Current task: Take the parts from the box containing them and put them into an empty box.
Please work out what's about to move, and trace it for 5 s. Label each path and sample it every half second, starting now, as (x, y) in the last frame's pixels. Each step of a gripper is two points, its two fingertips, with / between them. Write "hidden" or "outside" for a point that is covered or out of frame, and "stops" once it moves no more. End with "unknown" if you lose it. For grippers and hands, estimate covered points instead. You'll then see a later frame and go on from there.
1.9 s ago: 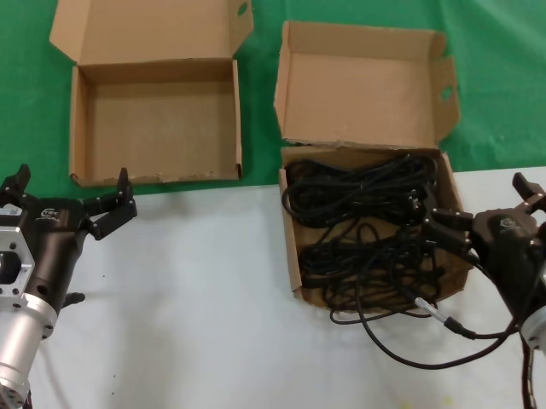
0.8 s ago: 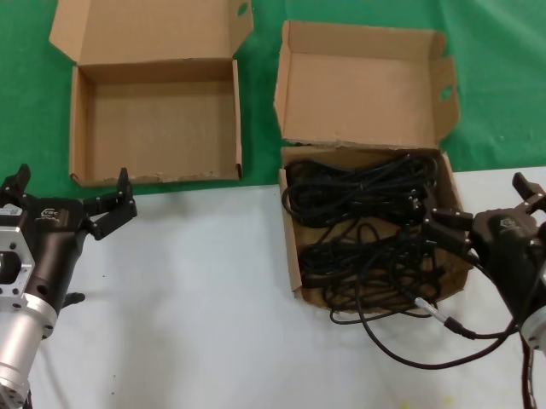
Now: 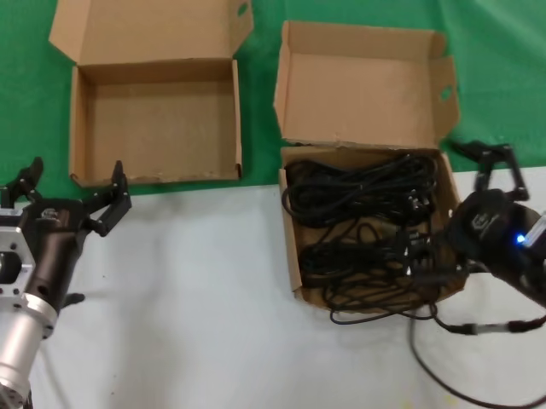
bundled black power cord: (359, 193) (359, 193) (359, 193) (359, 193) (360, 192) (361, 190) (310, 148) (224, 83) (168, 66) (163, 97) (163, 97)
left gripper: (38, 158)/(119, 162) (58, 153)/(103, 153) (68, 152)/(93, 153) (78, 152)/(84, 152) stops
right gripper: (401, 232)/(450, 144) (391, 246)/(398, 159) (372, 228)/(370, 164) (353, 210)/(342, 170) (354, 203)/(346, 173) (355, 196)/(350, 177) (301, 150)/(299, 137) (214, 84)/(213, 73) (165, 58)/(164, 40) (184, 46)/(195, 2) (252, 45)/(303, 0)

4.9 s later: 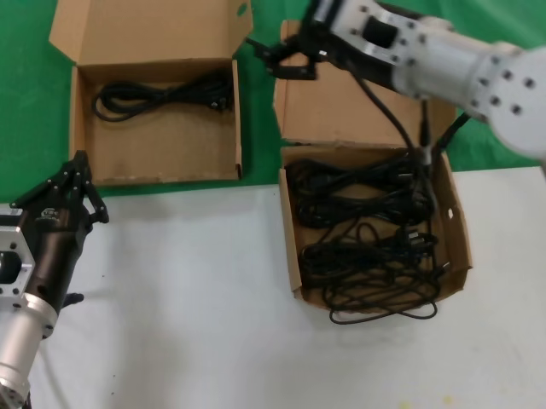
left gripper: (78, 152)/(84, 152) (78, 152)/(84, 152) (64, 153)/(96, 154) (48, 160)/(106, 161) (32, 166)/(115, 169) (21, 171)/(120, 174) stops
right gripper: (247, 40)/(294, 0) (276, 66)/(336, 0) (280, 83)/(349, 0) (311, 104)/(388, 39) (343, 126)/(427, 78) (381, 153)/(470, 125) (421, 187)/(513, 174) stops

